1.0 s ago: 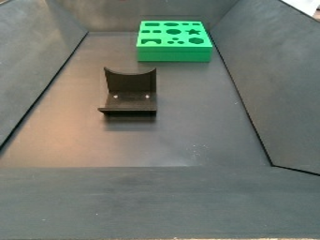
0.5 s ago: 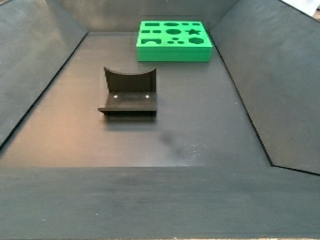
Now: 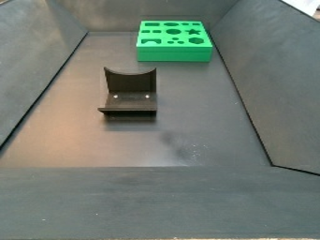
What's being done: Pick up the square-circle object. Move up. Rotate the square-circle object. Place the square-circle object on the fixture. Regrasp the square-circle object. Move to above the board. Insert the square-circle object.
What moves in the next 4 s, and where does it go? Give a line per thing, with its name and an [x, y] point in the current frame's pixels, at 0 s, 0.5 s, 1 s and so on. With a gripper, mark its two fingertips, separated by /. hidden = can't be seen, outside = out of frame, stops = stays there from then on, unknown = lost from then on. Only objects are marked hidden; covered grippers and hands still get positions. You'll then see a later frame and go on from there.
red square-circle peg: hidden hidden hidden [187, 1] [190, 5] [193, 6] [194, 6] [194, 7] [192, 9]
gripper: outside outside outside outside [182, 2]/[192, 2] [188, 5]/[198, 5] [188, 5]/[198, 5] [187, 6]/[197, 5] [186, 11]/[196, 11]

